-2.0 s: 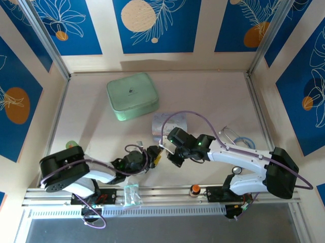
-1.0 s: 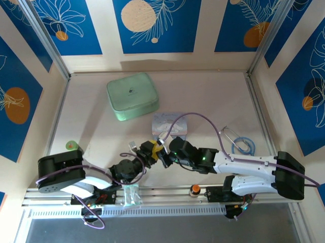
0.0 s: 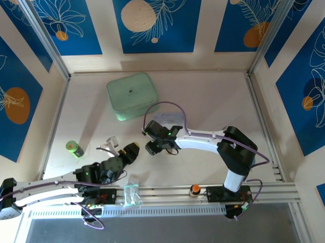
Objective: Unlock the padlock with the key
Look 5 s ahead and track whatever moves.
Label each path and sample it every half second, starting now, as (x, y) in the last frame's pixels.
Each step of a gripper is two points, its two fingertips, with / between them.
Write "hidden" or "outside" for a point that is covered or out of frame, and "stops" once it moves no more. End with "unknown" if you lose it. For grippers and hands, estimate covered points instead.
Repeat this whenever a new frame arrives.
small silver key: hidden hidden hidden hidden hidden hidden hidden hidden (160, 154) (158, 158) (154, 162)
robot's left gripper: (131, 147)/(137, 143) (134, 148)/(140, 145) (135, 147)/(142, 145) (136, 147)/(142, 144) (135, 148)/(142, 145) (136, 148)/(143, 145) (136, 148)/(143, 145) (136, 148)/(142, 145) (137, 154)/(144, 148) (153, 157)/(158, 148) (161, 155)/(163, 150)
robot's right gripper: (151, 148)/(158, 142) (155, 149)/(160, 144) (158, 148)/(161, 145) (160, 147)/(160, 147) (161, 147)/(163, 146) (162, 149)/(165, 146) (162, 149)/(164, 147) (162, 148)/(162, 148) (161, 150)/(161, 150) (158, 162)/(158, 162) (157, 165)/(157, 164)

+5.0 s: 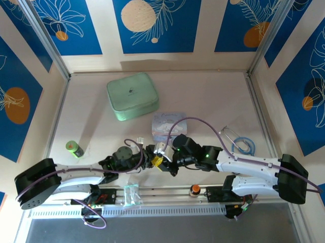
small silver key: (154, 162) hidden hidden (153, 150) (150, 141) (148, 133) (147, 132) (145, 132) (148, 137) (152, 144) (154, 148)
robot's left gripper: (161, 155)/(163, 150) (161, 155)/(162, 152) (161, 156)/(161, 156) (157, 153)/(157, 153) (149, 138)/(150, 138) (148, 130)/(149, 130) (147, 129)/(147, 128) (144, 128)/(144, 127) (144, 136)/(147, 133) (148, 140)/(151, 140) (154, 144)/(154, 144)
robot's right gripper: (157, 165)/(157, 165) (157, 164)/(157, 164) (154, 165)/(154, 165) (155, 163)/(156, 160) (155, 152)/(161, 149) (146, 148)/(148, 147) (145, 145)/(145, 145) (142, 145)/(142, 145) (146, 150)/(146, 150) (153, 150)/(153, 150) (154, 152)/(154, 152)

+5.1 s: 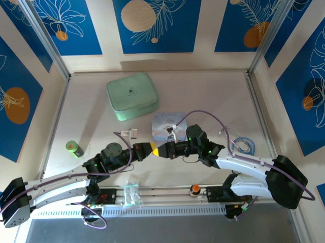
small silver key: (154, 148) (150, 143) (147, 138) (145, 136) (146, 137) (159, 139) (181, 141) (185, 147) (184, 148) (184, 149) (182, 150)
robot's left gripper: (154, 144)/(154, 144) (145, 136)/(145, 136) (146, 131)/(146, 131) (145, 129)/(145, 129) (143, 131)/(144, 130) (140, 132)/(147, 129) (161, 142)/(171, 144) (165, 147)/(175, 150) (166, 144)/(175, 146) (170, 146)/(174, 147) (171, 146)/(173, 146)
robot's right gripper: (154, 151)/(154, 151) (154, 145)/(158, 144) (146, 140)/(149, 139) (144, 137)/(145, 137) (144, 139)/(144, 139) (158, 144)/(158, 144) (185, 144)/(185, 144) (186, 150)/(186, 150) (186, 152)/(186, 152) (186, 154)/(186, 154) (183, 156)/(183, 156)

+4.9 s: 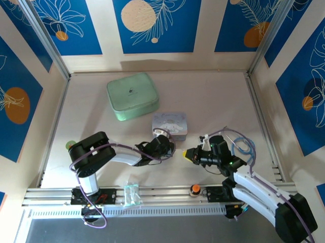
brass padlock: hidden hidden hidden hidden (176, 142) (177, 142) (177, 141) (177, 141) (177, 143) (174, 145) (170, 147)
small silver key: (182, 150) (181, 148) (181, 147) (180, 147) (180, 146) (181, 145) (180, 144) (179, 143) (181, 146) (178, 149) (174, 151)
robot's left gripper: (171, 146)/(173, 146) (171, 143)/(172, 143) (173, 140)/(174, 139) (174, 139)/(175, 137) (176, 140)/(177, 138) (176, 139)/(177, 137) (177, 138)/(178, 137) (177, 138)/(178, 137) (177, 140)/(178, 139) (174, 142)/(175, 141) (171, 145)/(172, 144)
robot's right gripper: (184, 154)/(184, 154) (182, 152)/(182, 152) (182, 153)/(182, 153) (181, 149)/(181, 149) (181, 148)/(181, 148) (182, 147)/(182, 147) (180, 145)/(180, 145) (180, 143)/(180, 145) (183, 145)/(186, 148) (181, 147)/(185, 145) (175, 155)/(177, 153)

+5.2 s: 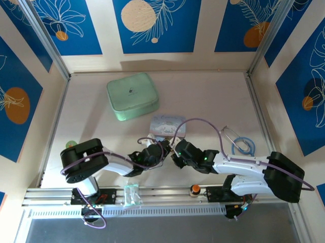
lavender cartoon tin box: (168, 129) (167, 130) (167, 133) (166, 133) (165, 132) (163, 133) (164, 134) stops
brass padlock: (169, 148) (168, 150) (168, 153) hidden hidden (166, 153) (166, 155) (165, 157) hidden hidden hidden
small silver key: (172, 152) (171, 153) (170, 157) hidden hidden (168, 157) (169, 160) (167, 163) hidden hidden hidden
robot's left gripper: (171, 145)/(172, 143) (169, 146)/(170, 145) (169, 150)/(170, 149) (168, 152)/(169, 150) (165, 151)/(166, 150) (166, 150)/(167, 149) (165, 154)/(166, 153) (163, 156)/(165, 155) (158, 158)/(162, 158) (155, 158)/(158, 159) (157, 161)/(161, 162)
robot's right gripper: (174, 154)/(176, 153) (172, 156)/(172, 156) (171, 159)/(171, 159) (169, 163)/(174, 158) (169, 157)/(170, 155) (171, 156)/(171, 155) (170, 157)/(174, 155) (175, 155)/(180, 153) (178, 155)/(183, 153) stops

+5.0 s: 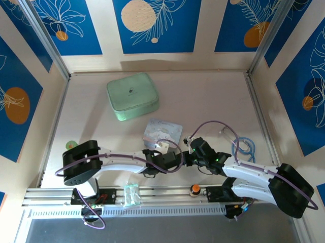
robot's left gripper: (157, 161)/(161, 162) (158, 159)/(165, 161) (160, 159)/(168, 161) (156, 158)/(164, 160) (161, 162)/(168, 163) (149, 146)/(160, 147) (144, 152)/(155, 152) (144, 152)/(155, 152) (144, 144)/(156, 145) (142, 130)/(155, 132) (147, 130)/(156, 132)
robot's right gripper: (179, 156)/(183, 155) (179, 154)/(184, 153) (180, 155)/(185, 154) (181, 157)/(186, 156) (181, 158)/(186, 156) (167, 162)/(174, 160) (159, 158)/(166, 156) (161, 159)/(166, 157) (163, 158)/(166, 157) (163, 156)/(164, 156) (166, 156)/(167, 156)

